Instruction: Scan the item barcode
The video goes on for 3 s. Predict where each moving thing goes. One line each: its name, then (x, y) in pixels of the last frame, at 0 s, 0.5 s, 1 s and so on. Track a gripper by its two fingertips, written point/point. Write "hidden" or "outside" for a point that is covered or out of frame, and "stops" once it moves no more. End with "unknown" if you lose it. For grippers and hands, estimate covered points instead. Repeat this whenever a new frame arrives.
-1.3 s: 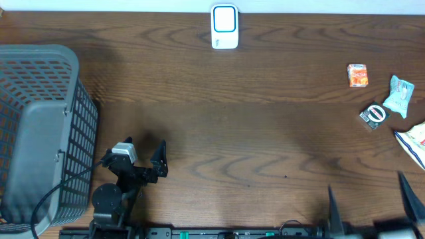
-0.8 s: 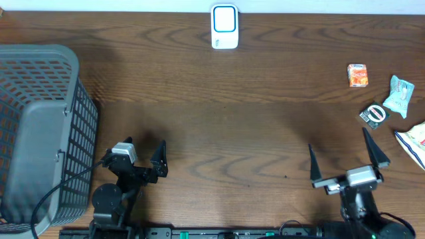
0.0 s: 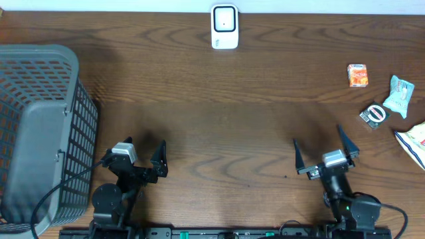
robot's left gripper: (132, 139)/(163, 142) (132, 139)/(163, 142) (132, 139)/(163, 142) (130, 138)/(162, 141) (120, 139)/(153, 139) (115, 139)/(149, 138) (115, 139)/(149, 138)

